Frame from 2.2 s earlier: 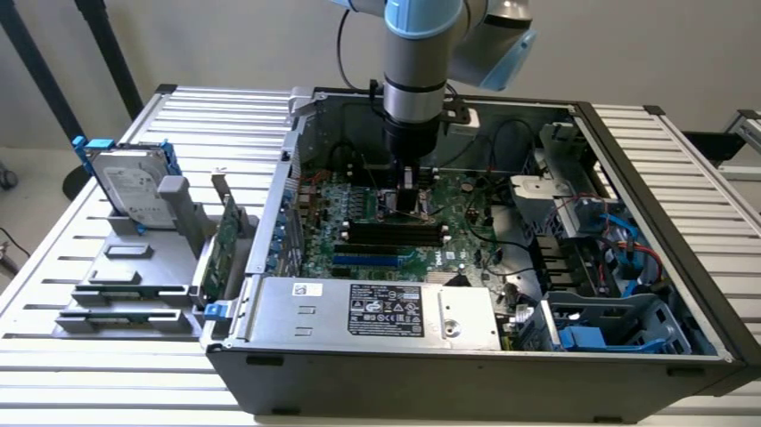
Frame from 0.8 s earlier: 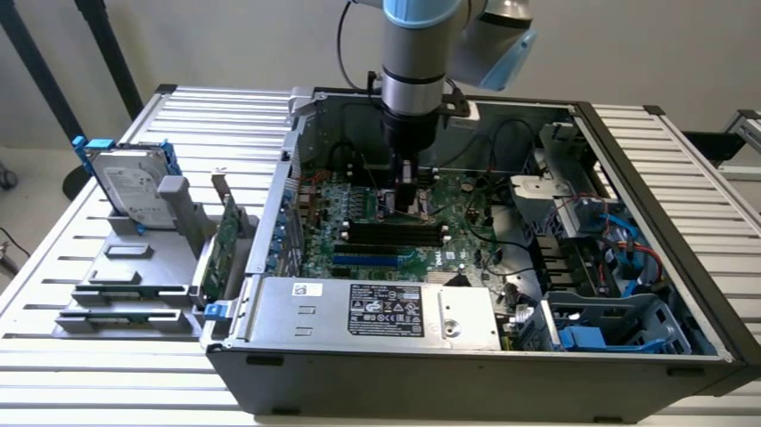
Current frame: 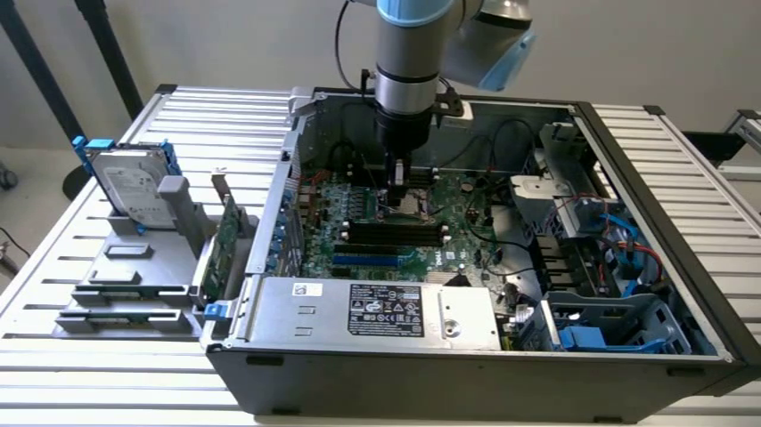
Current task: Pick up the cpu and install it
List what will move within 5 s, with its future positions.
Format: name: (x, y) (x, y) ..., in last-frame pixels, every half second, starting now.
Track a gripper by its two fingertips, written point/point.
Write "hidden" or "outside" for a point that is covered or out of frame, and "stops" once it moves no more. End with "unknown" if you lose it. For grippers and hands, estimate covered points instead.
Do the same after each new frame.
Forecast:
gripper: (393, 207)/(392, 197) (383, 202)/(383, 201) (375, 201)/(375, 201) (374, 201)/(374, 201) (374, 201)/(374, 201) (375, 201)/(375, 201) (383, 200)/(383, 200) (394, 197)/(394, 197) (409, 194)/(409, 194) (424, 189)/(424, 189) (441, 183)/(440, 183)

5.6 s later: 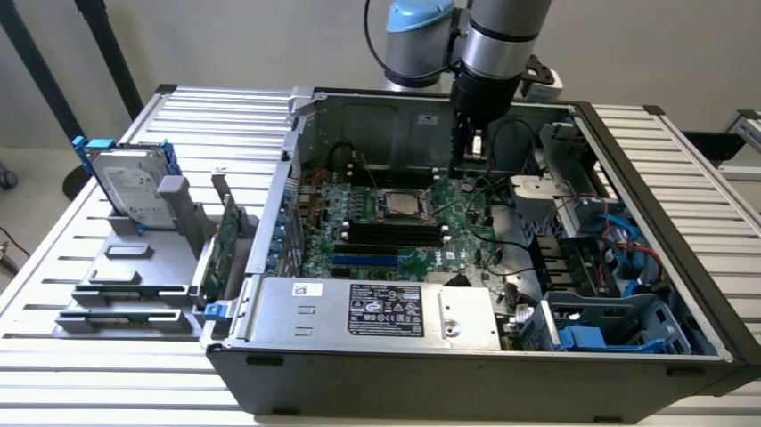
gripper: (457, 178)/(457, 177) (465, 177)/(465, 176) (469, 176)/(469, 176) (470, 178)/(470, 177) (471, 181)/(471, 180) (473, 184)/(473, 184) (472, 189)/(472, 188) (473, 192)/(473, 191) (468, 191)/(468, 191) (461, 190)/(461, 190) (455, 188)/(455, 187)

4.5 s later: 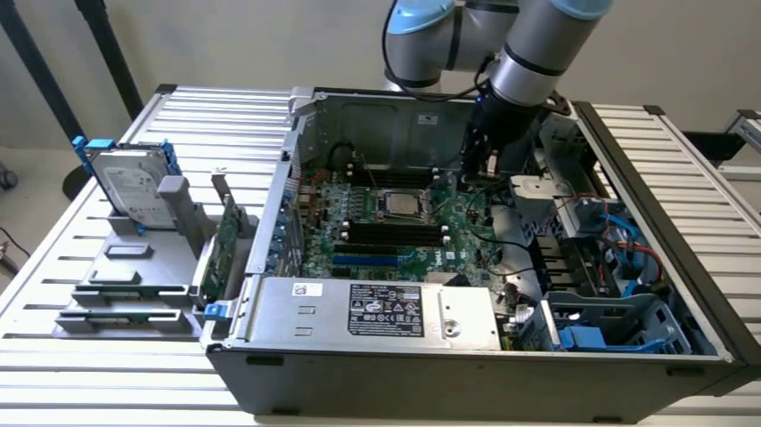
metal CPU socket retention frame: (441, 193) (437, 192) (433, 192) (429, 191) (425, 191) (421, 191) (417, 191) (414, 192) (410, 193) (406, 196) (405, 199)
gripper: (461, 190)/(461, 190) (455, 188)/(455, 187) (448, 185)/(448, 185) (442, 185)/(442, 184) (435, 185)/(435, 184) (428, 185)/(428, 185) (421, 185)/(421, 185) (412, 186)/(412, 186) (400, 189)/(400, 188) (390, 193)/(390, 193) (387, 197)/(387, 196)

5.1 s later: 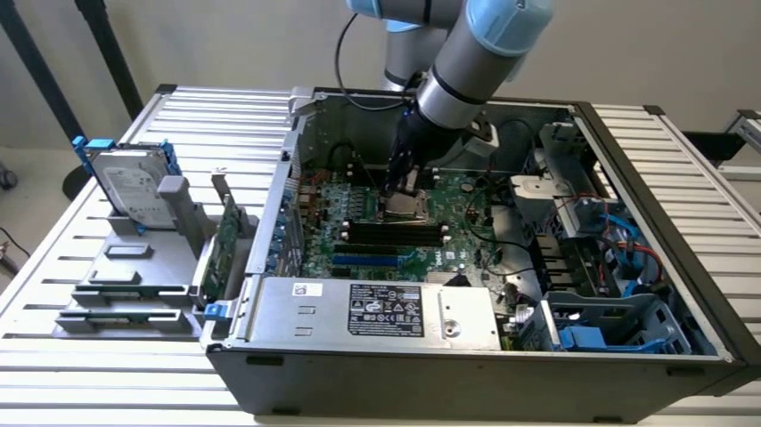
gripper: (386, 197)/(387, 197) (383, 200)/(383, 200) (381, 203)/(381, 202) (381, 205)/(381, 205) (380, 207)/(380, 207) (380, 207)/(380, 206) (379, 204)/(379, 204) (374, 201)/(374, 201) (367, 199)/(367, 199) (361, 197)/(361, 197) (360, 197)/(360, 197)

